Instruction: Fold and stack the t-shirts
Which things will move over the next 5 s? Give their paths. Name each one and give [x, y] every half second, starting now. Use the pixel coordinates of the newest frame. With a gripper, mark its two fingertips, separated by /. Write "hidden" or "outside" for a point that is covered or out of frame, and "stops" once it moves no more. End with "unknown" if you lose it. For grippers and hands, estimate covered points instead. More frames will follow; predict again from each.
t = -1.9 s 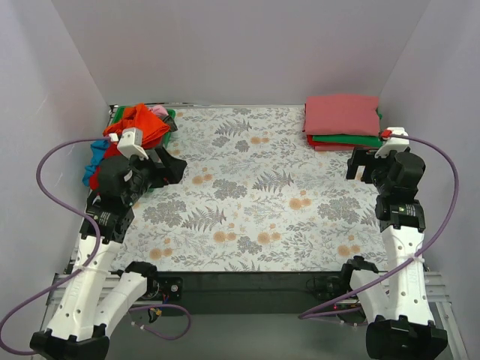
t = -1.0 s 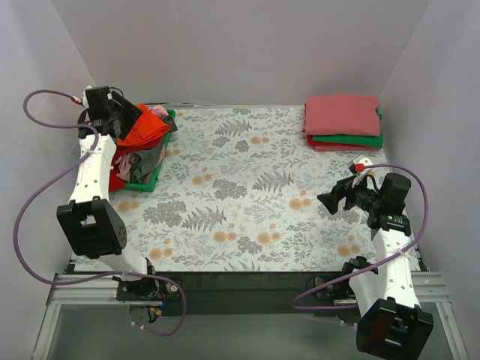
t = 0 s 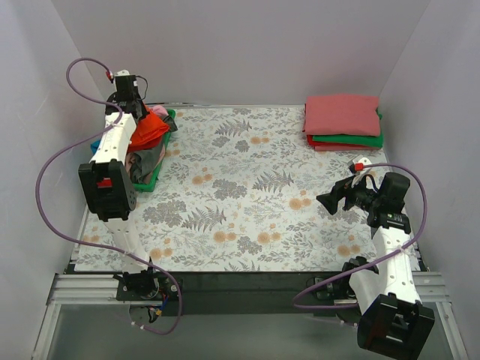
orange t-shirt: [139, 127] [118, 116] [113, 96] [156, 81] [205, 120] [245, 165] [259, 192] [256, 200] stops
robot's left gripper: [137, 116]/[139, 115] [98, 60]/[99, 58] [62, 1]/outside outside [213, 23]/[216, 23] [286, 115]/[288, 116] [298, 150]/[313, 157] [236, 196]/[256, 202] [218, 231]/[237, 231] [220, 236]/[238, 238] [219, 239]/[237, 241]
robot's right gripper: [317, 195]/[335, 183] [317, 195]/[335, 183] [317, 196]/[334, 184] [317, 196]/[334, 184] [317, 196]/[334, 184] [319, 196]/[337, 183] [322, 195]/[340, 183] [323, 196]/[341, 183] [313, 209]/[326, 193] [300, 220]/[308, 199] [291, 220]/[296, 198]

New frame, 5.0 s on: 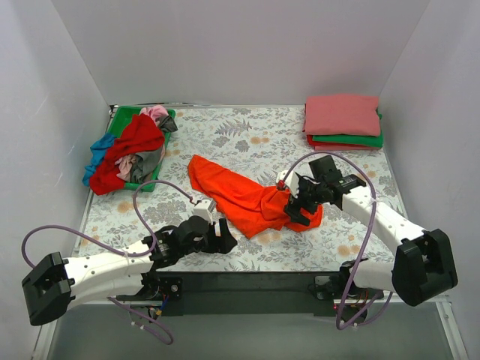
orange t-shirt: [256, 200] [256, 200] [256, 200] [256, 200] [256, 200] [274, 198] [276, 201] [269, 217] [253, 201] [249, 196] [249, 196]
robot's left gripper: [219, 239]/[237, 241] [218, 239]/[236, 240] [229, 234]/[245, 236] [242, 228]/[255, 230] [245, 231]/[247, 231] [235, 215]/[237, 215] [216, 191]/[217, 192] [217, 186]/[219, 186] [199, 162]/[204, 158] [192, 139]/[206, 133] [209, 216]/[224, 214]
robot's right gripper: [291, 220]/[296, 198] [282, 215]/[286, 193] [284, 214]/[289, 194] [291, 203]/[293, 198] [296, 195]/[296, 195] [312, 169]/[312, 169] [351, 161]/[351, 161] [339, 159]/[339, 159] [304, 146]/[306, 144] [304, 155]/[315, 143] [332, 201]/[345, 195]

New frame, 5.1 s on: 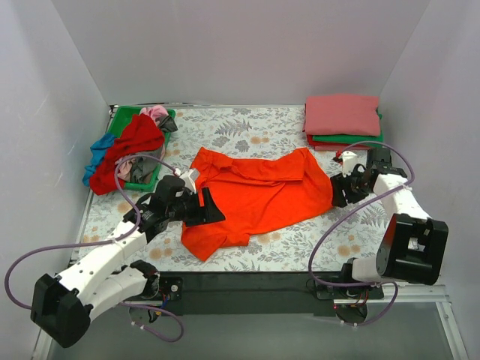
orange t-shirt: [249, 196] [249, 196] [249, 196] [249, 196] [255, 193] [276, 184] [277, 196] [273, 173] [261, 148] [258, 199] [258, 206]
robot's left gripper: [210, 220]/[225, 217] [209, 254]/[226, 254] [204, 249]/[217, 249] [210, 246]/[212, 246] [214, 237]/[216, 237] [212, 187]/[213, 187] [216, 207]/[218, 207] [204, 107]/[206, 107] [211, 160]/[213, 161] [202, 219]/[221, 216] [209, 205]/[230, 202]
robot's right gripper: [332, 203]/[345, 198] [328, 206]/[340, 201] [327, 207]/[339, 202] [327, 205]/[339, 201] [334, 203]/[334, 203] [357, 141]/[357, 141] [349, 175]/[349, 175] [353, 95]/[353, 95] [356, 161]/[356, 161] [342, 206]/[359, 192] [327, 203]/[340, 193]

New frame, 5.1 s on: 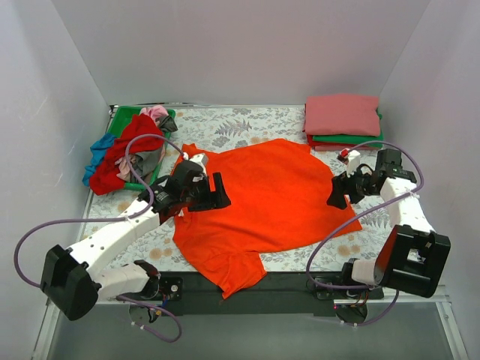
orange t-shirt: [258, 206] [258, 206] [259, 207] [259, 209] [259, 209] [259, 209] [259, 217] [259, 232] stops
robot's left gripper: [210, 205]/[230, 202] [214, 227]/[230, 224] [211, 243]/[225, 239] [216, 268]/[230, 264] [222, 236]/[241, 234] [221, 235]/[241, 240] [228, 243]/[242, 246] [222, 272]/[228, 274] [222, 243]/[239, 246] [219, 229]/[238, 233] [217, 230]/[236, 232]
robot's right gripper: [327, 202]/[340, 192] [326, 200]/[332, 197] [334, 210]/[337, 208] [347, 235]/[349, 232] [336, 206]/[343, 199] [331, 189]/[343, 183] [334, 191]/[337, 190] [345, 222]/[345, 222] [334, 182]/[343, 177] [324, 180]/[331, 178] [325, 178]/[325, 178]

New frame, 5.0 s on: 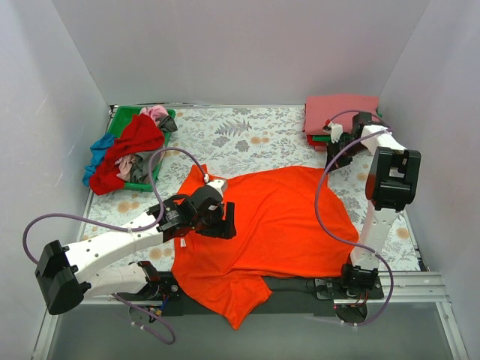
robot's left gripper: [217, 229]/[235, 232] [205, 207]/[224, 205] [193, 171]/[207, 166] [197, 176]/[208, 173] [198, 193]/[200, 193] [191, 206]/[201, 201] [196, 181]/[207, 179] [196, 186]/[206, 185] [199, 186]/[201, 186] [199, 165]/[201, 164] [196, 158]/[198, 158]
robot's right gripper: [325, 172]/[325, 172] [325, 166]/[325, 166] [332, 167]/[332, 167] [343, 183]/[343, 183] [339, 185]/[339, 185] stops

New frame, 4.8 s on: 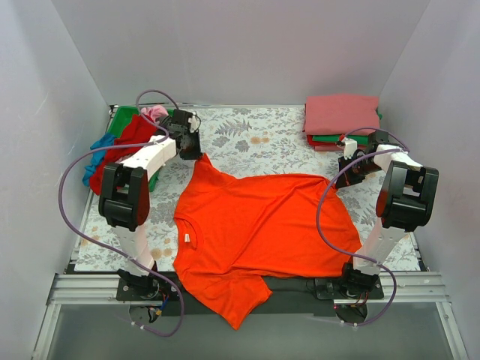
robot's left gripper: [199, 158]/[200, 158] [190, 155]/[191, 154] [193, 150]/[194, 149] [194, 152]/[195, 151] [195, 156]/[196, 155] [193, 175]/[194, 174] [191, 194]/[192, 193] [185, 189]/[192, 184] [189, 187]/[195, 184] stops

